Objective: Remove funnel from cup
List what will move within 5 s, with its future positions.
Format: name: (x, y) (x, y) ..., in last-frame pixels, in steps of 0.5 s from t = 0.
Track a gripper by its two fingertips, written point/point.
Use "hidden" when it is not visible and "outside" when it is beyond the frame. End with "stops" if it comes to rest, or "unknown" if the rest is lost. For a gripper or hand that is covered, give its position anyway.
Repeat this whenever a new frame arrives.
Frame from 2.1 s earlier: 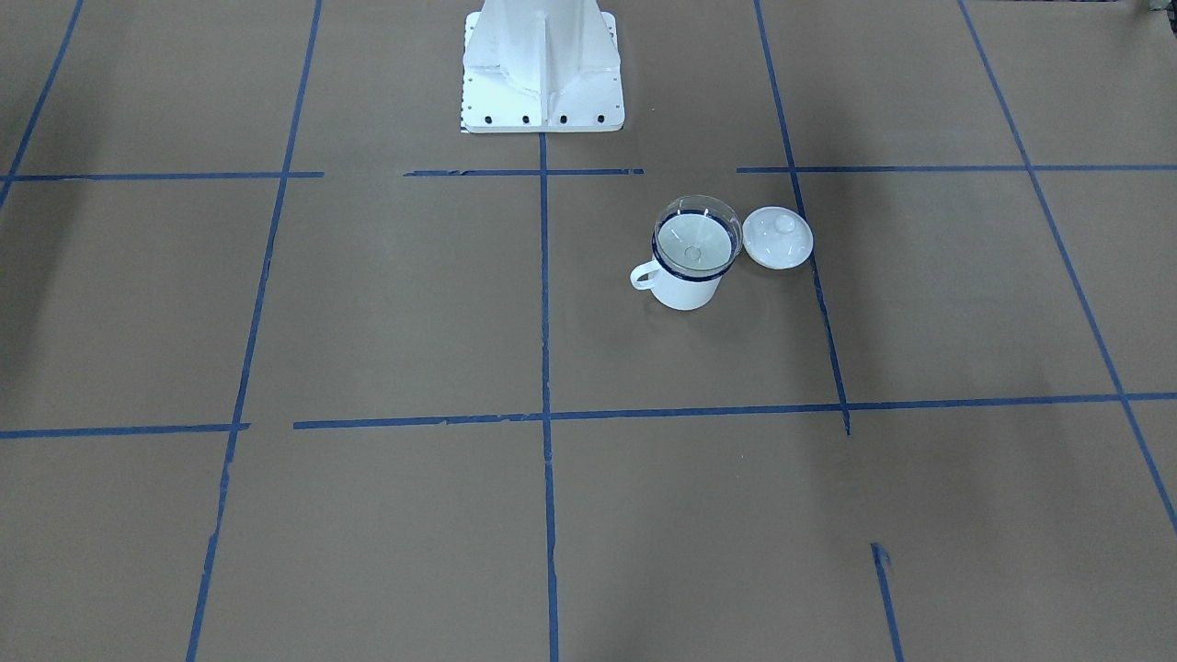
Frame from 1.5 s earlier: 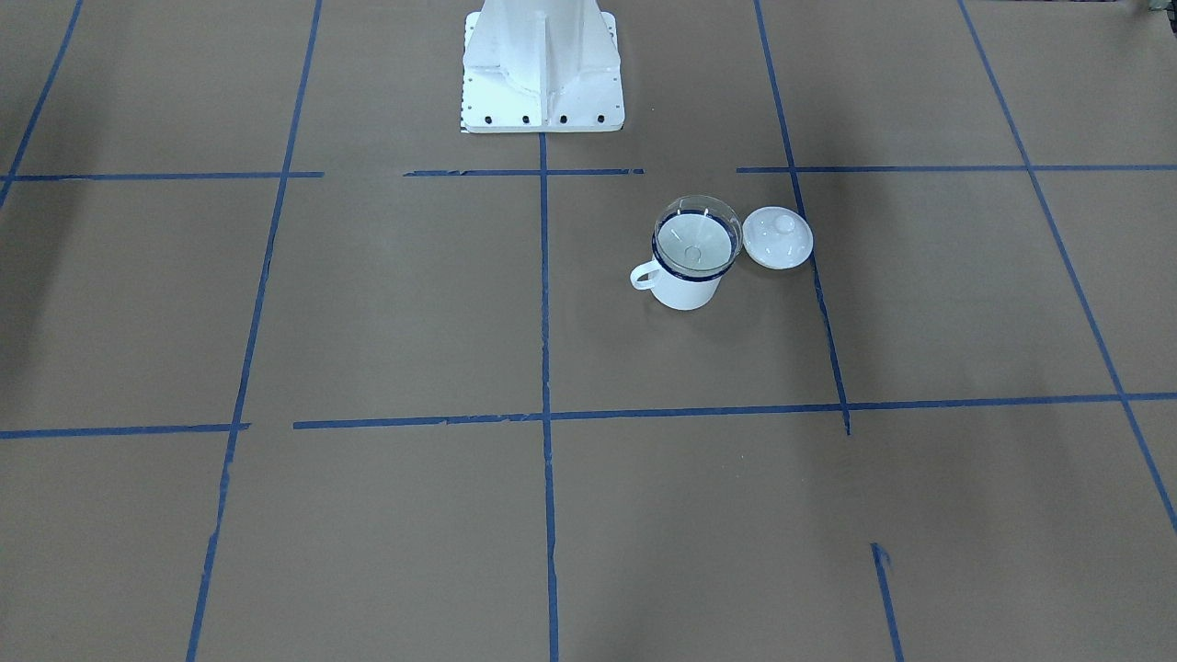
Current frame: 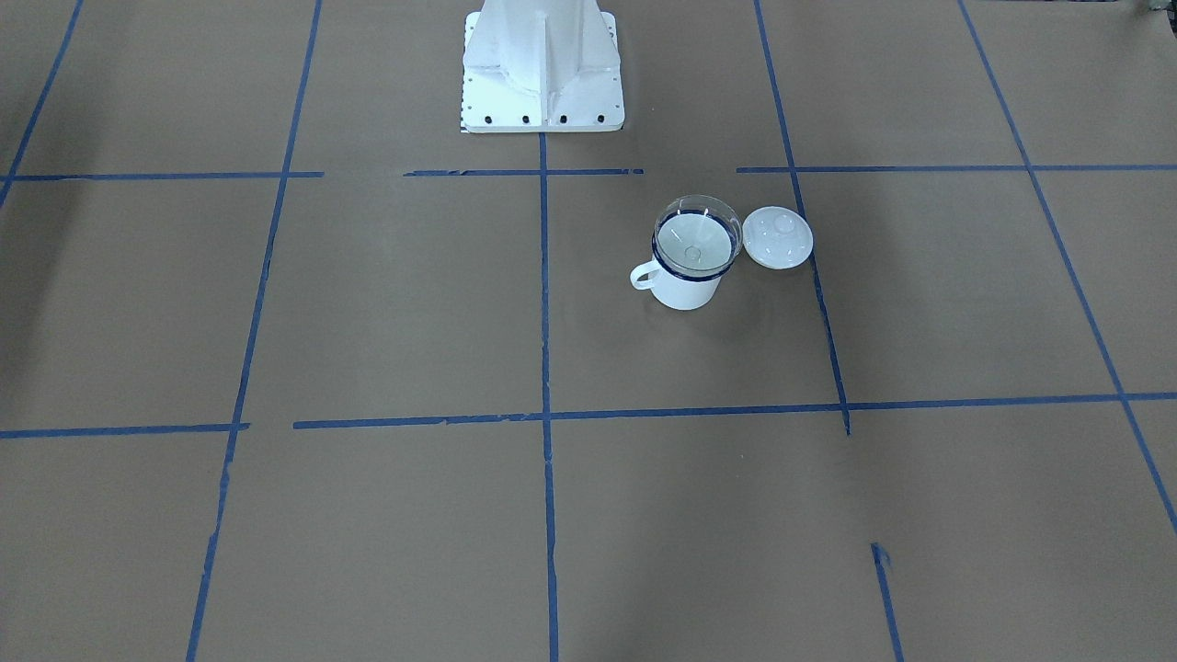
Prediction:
clear plastic funnel: (697, 237) (697, 237) (697, 237) (697, 237) (698, 240) (710, 245) (747, 246) (780, 277) (799, 387) (819, 498) (816, 532)
robot's left gripper: outside/(1151, 244) (913, 276)/(844, 262) (730, 251)/(663, 254) (693, 251)/(634, 260) (679, 249)/(651, 253) (666, 242)/(664, 243) (703, 230)/(700, 230) (736, 292)/(733, 293) (800, 453)/(799, 454) (828, 539)/(827, 541) (820, 543)/(819, 546)

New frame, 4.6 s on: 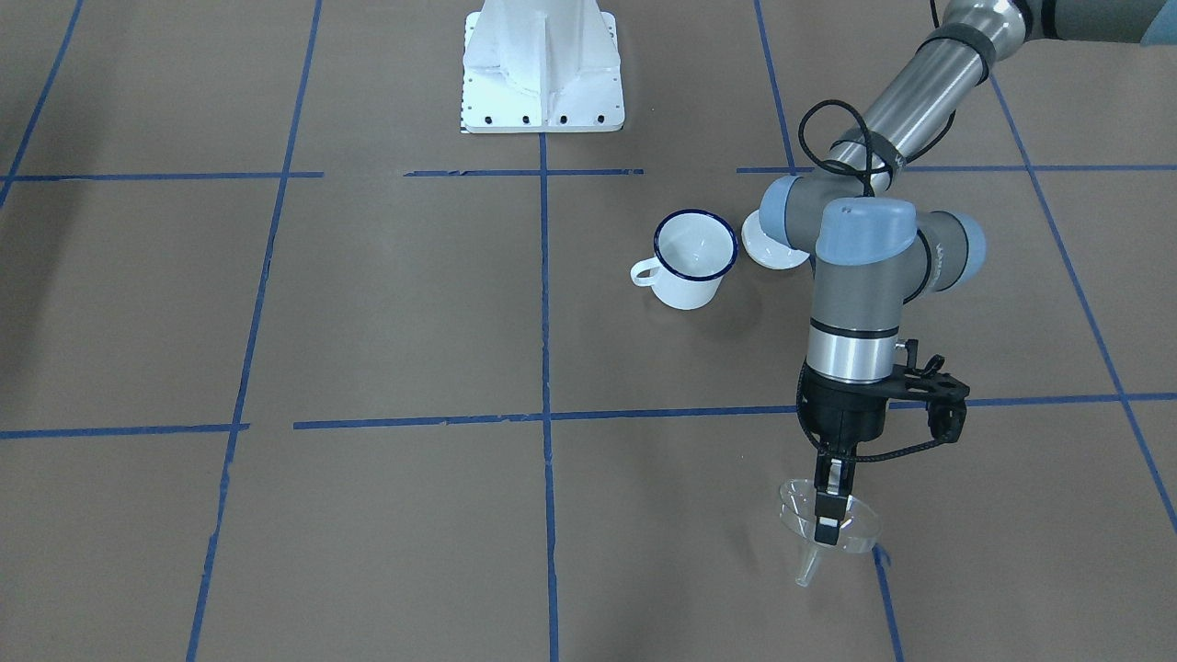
robot's left gripper: (826, 545)/(826, 547) (820, 538)/(817, 549) (832, 493)/(807, 526) (856, 356)/(800, 372) (885, 193)/(818, 199) (823, 151)/(757, 155) (812, 201)/(752, 202) (822, 221)/(767, 221) (815, 223)/(759, 222) (807, 226)/(754, 226) (799, 231)/(761, 231)

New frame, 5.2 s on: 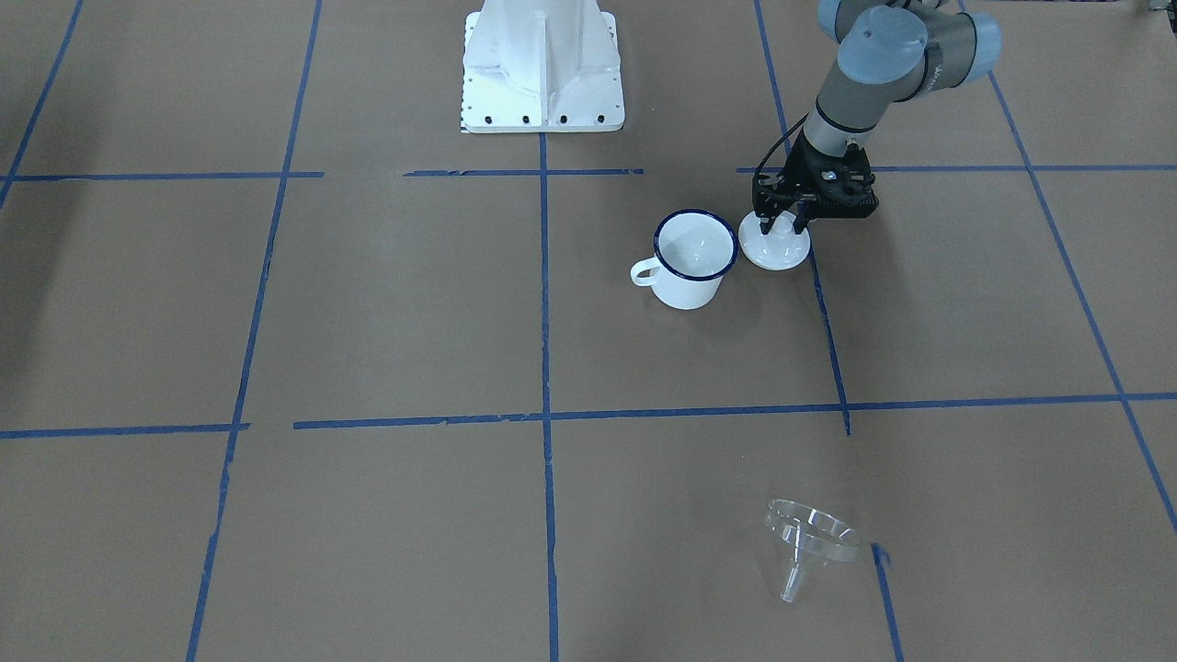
white round lid: (774, 239) (784, 234) (795, 228) (805, 223) (761, 200) (722, 187) (711, 210) (700, 233) stops
robot's left gripper: (797, 232)/(767, 232) (795, 232)/(771, 232) (800, 235)/(777, 235) (825, 212)/(802, 213) (816, 155)/(790, 158) (733, 179)/(707, 184) (714, 218)/(689, 223) (720, 228)/(696, 232) (711, 221)/(686, 225) stops

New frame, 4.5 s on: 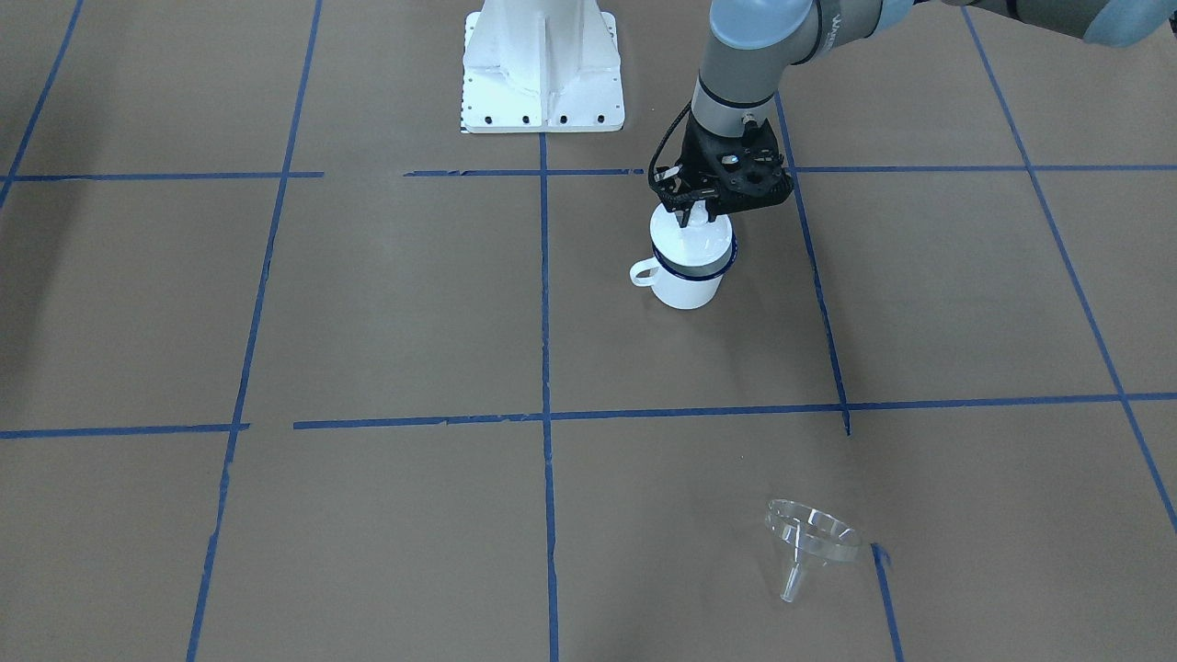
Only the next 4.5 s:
robot's left gripper: (710, 220)/(686, 225) (711, 221)/(687, 225) (719, 224)/(695, 228) (723, 225)/(699, 229) (742, 222)/(692, 232) (769, 221)/(702, 232) (906, 236)/(826, 235) outside/(1164, 239) outside outside

